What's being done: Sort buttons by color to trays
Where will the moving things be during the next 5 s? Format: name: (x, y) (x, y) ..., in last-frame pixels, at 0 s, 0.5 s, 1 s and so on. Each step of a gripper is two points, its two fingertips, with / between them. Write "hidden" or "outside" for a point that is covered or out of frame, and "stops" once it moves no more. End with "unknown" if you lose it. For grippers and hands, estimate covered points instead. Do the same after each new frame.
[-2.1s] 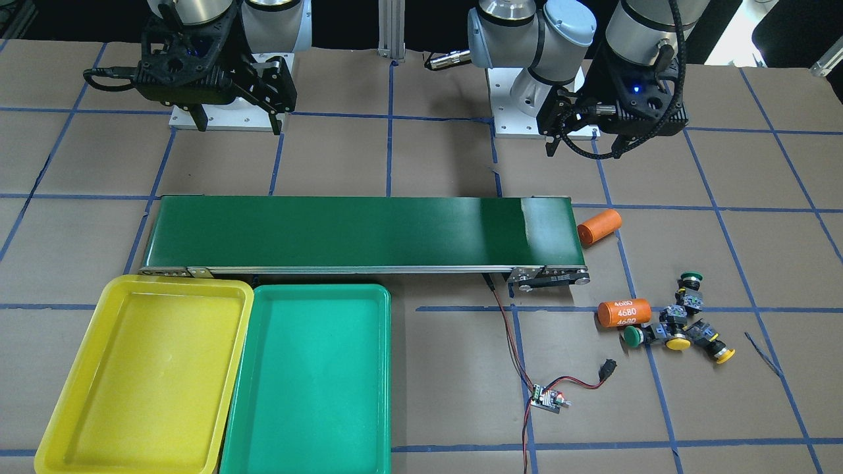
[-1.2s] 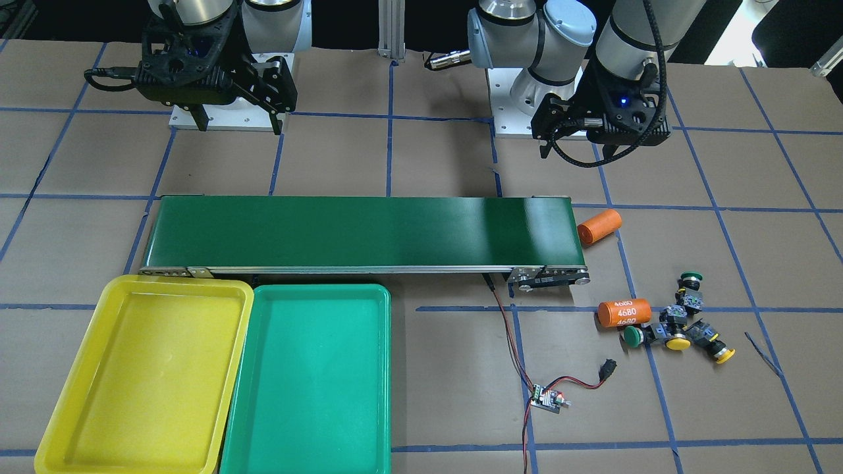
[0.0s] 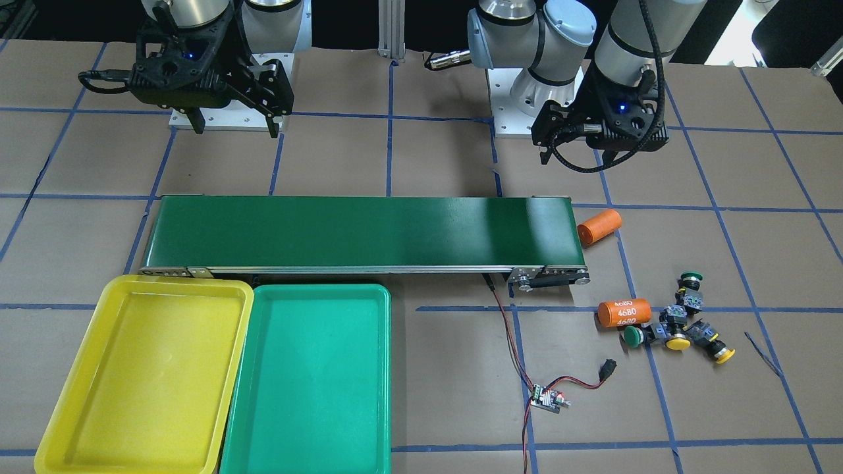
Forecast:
robot's left gripper: (601, 164)/(545, 162) (604, 177)/(549, 176) (657, 212)/(607, 220) (677, 273)/(630, 283) (671, 303)/(623, 308) (664, 316)/(617, 318) (659, 317)/(614, 320) (656, 317)/(611, 321) (654, 318)/(610, 321) (648, 314)/(604, 317) (647, 315)/(607, 317)
robot's right gripper: (272, 134)/(204, 130) (253, 139)/(184, 133) stops

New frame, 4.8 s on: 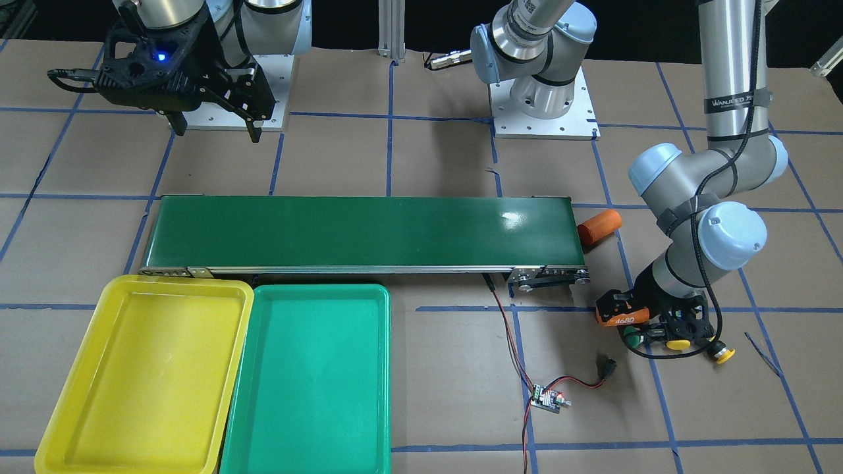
orange cylinder labelled 4680: (623, 313) (634, 306) (637, 290) (598, 255) (559, 221) (552, 223) (546, 226) (538, 226) (529, 226) (521, 226) (514, 226)
robot's left gripper: (645, 314)/(604, 317) (657, 314)/(616, 317) (660, 290)/(617, 293) (601, 240)/(557, 241) (577, 219)/(535, 218) (576, 224)/(534, 221) (577, 227)/(531, 223) (608, 219)/(558, 217) (666, 215)/(621, 222) (649, 221)/(610, 232) (632, 221)/(596, 233)

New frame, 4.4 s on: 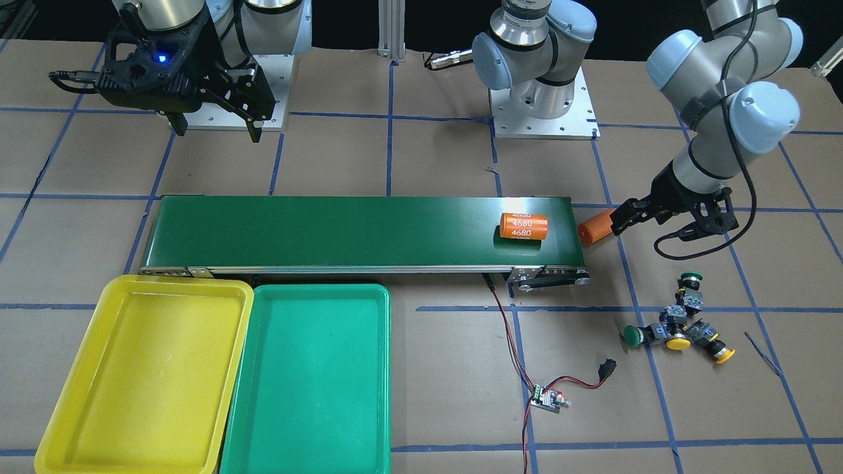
orange cylinder labelled 4680: (523, 226) (516, 226) (508, 226) (501, 226) (493, 226) (485, 226) (476, 226) (468, 226) (460, 226) (451, 226) (442, 226)
plain orange cylinder: (599, 226) (599, 226) (599, 226) (599, 226) (599, 226) (599, 226) (599, 226) (600, 227) (608, 228) (602, 229) (582, 229)
robot's left gripper: (655, 221)/(615, 231) (634, 221)/(598, 232) (628, 223)/(593, 234) (626, 221)/(593, 235) (623, 222)/(590, 236) (621, 223)/(588, 238) (621, 223)/(588, 238) (619, 222)/(587, 237) (620, 225)/(590, 238) (648, 229)/(615, 243) (652, 238)/(611, 245)

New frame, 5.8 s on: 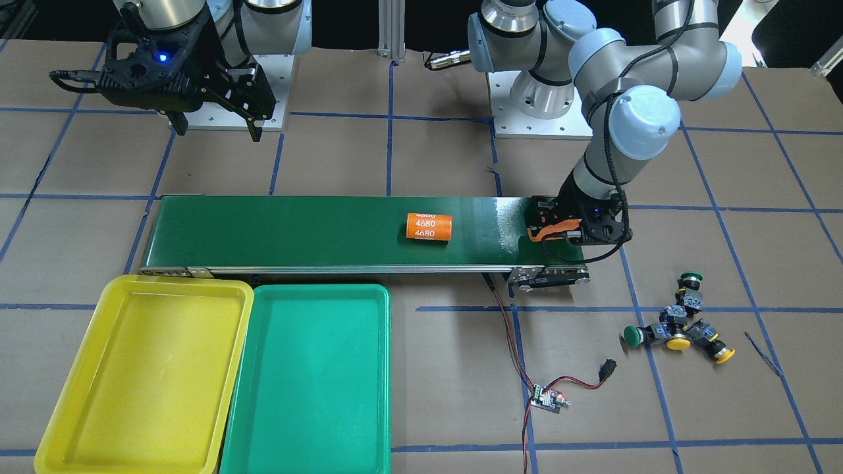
orange cylinder labelled 4680: (428, 226) (419, 226) (411, 226) (402, 226) (392, 226) (383, 226) (373, 226) (364, 226) (354, 226) (345, 226) (336, 226)
plain orange cylinder: (553, 229) (542, 230) (530, 231) (519, 232) (510, 232) (500, 232) (491, 232) (481, 232) (472, 232) (464, 232) (455, 232)
green push button: (689, 292) (689, 292) (689, 292) (689, 292) (689, 292) (689, 292) (679, 284) (658, 268) (638, 252) (585, 234) (554, 227)
robot's left gripper: (579, 231)/(537, 233) (574, 228)/(529, 230) (635, 227)/(586, 231) (707, 251)/(659, 251) (724, 275)/(678, 268) (719, 294)/(675, 283) (701, 301)/(666, 289) (693, 285)/(675, 281) (659, 258)/(640, 258) (582, 235)/(563, 236) (571, 225)/(544, 227)

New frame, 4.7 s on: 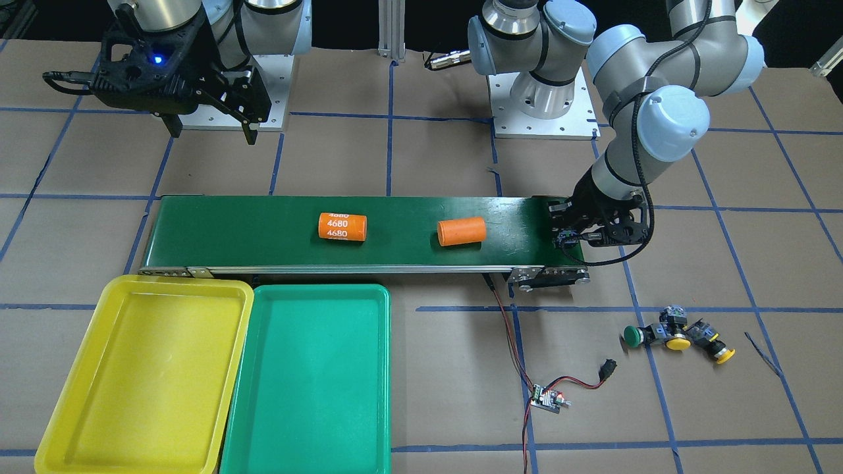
orange cylinder labelled 4680: (342, 226) (333, 226) (323, 226) (314, 226) (304, 226) (294, 226) (285, 226) (275, 226) (266, 226) (256, 226) (246, 226)
plain orange cylinder: (461, 232) (452, 232) (443, 232) (433, 232) (424, 232) (414, 232) (406, 232) (396, 232) (387, 232) (377, 232) (368, 232)
green push button: (564, 228) (549, 227) (535, 227) (525, 226) (516, 226) (506, 226) (498, 226) (489, 226) (479, 226) (471, 226) (461, 226)
yellow push button: (711, 342) (711, 342) (711, 342) (711, 342) (711, 342) (711, 342) (712, 341) (705, 323) (661, 284) (595, 237) (566, 228)
robot's left gripper: (572, 231)/(553, 232) (585, 225)/(544, 229) (657, 252)/(609, 254) (739, 294)/(691, 297) (762, 342)/(717, 350) (744, 351)/(703, 360) (745, 341)/(708, 353) (730, 333)/(713, 338) (683, 292)/(661, 293) (601, 237)/(580, 236) (576, 233)/(556, 230)
robot's right gripper: (251, 140)/(182, 134) (248, 160)/(183, 150) (266, 190)/(210, 180) (271, 199)/(218, 190) (248, 203)/(193, 208) (174, 205)/(120, 225) (145, 204)/(103, 241) (188, 214)/(163, 258) (263, 206)/(252, 248) (302, 200)/(294, 241) (312, 194)/(305, 234)

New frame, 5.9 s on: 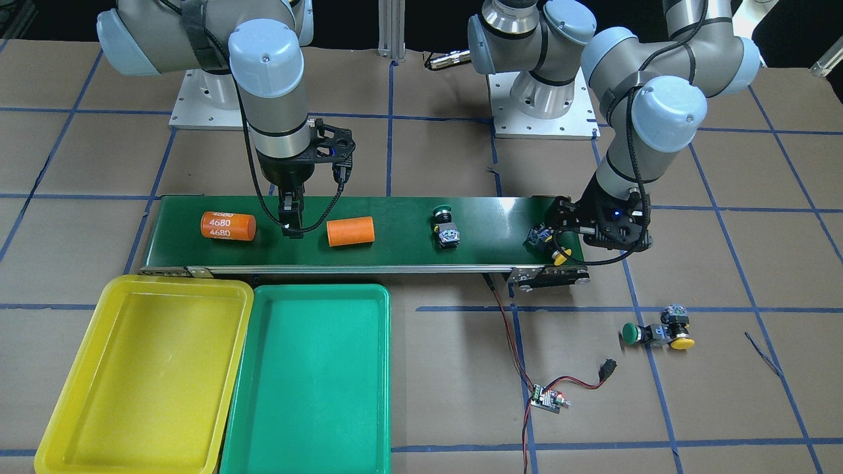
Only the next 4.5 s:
orange cylinder labelled 4680: (228, 226) (217, 226) (206, 225) (196, 225) (186, 225) (176, 225) (165, 225) (141, 227) (117, 229) (97, 230)
plain orange cylinder: (350, 232) (340, 232) (329, 232) (319, 232) (309, 232) (300, 232) (289, 232) (279, 232) (270, 232) (262, 232)
green push button: (445, 226) (435, 226) (425, 226) (415, 226) (405, 226) (396, 226) (386, 226) (377, 226) (368, 226) (361, 226)
yellow push button: (548, 245) (538, 244) (529, 244) (519, 244) (510, 244) (500, 244) (490, 244) (481, 244) (472, 244) (465, 244)
yellow push button: (678, 328) (678, 328) (678, 328) (681, 328) (686, 328) (687, 325) (644, 286) (608, 264) (572, 242) (544, 225)
robot's left gripper: (607, 246)/(558, 240) (688, 264)/(636, 260) (717, 297)/(668, 289) (707, 314)/(662, 305) (696, 319)/(665, 312) (698, 315)/(679, 311) (653, 275)/(633, 274) (579, 229)/(560, 230) (562, 214)/(543, 214) (600, 220)/(554, 221)
robot's right gripper: (299, 193)/(296, 235) (266, 185)/(261, 225) (256, 178)/(247, 216) (258, 179)/(248, 217) (264, 180)/(252, 217) (279, 180)/(251, 214) (294, 186)/(249, 206) (295, 194)/(247, 198) stops

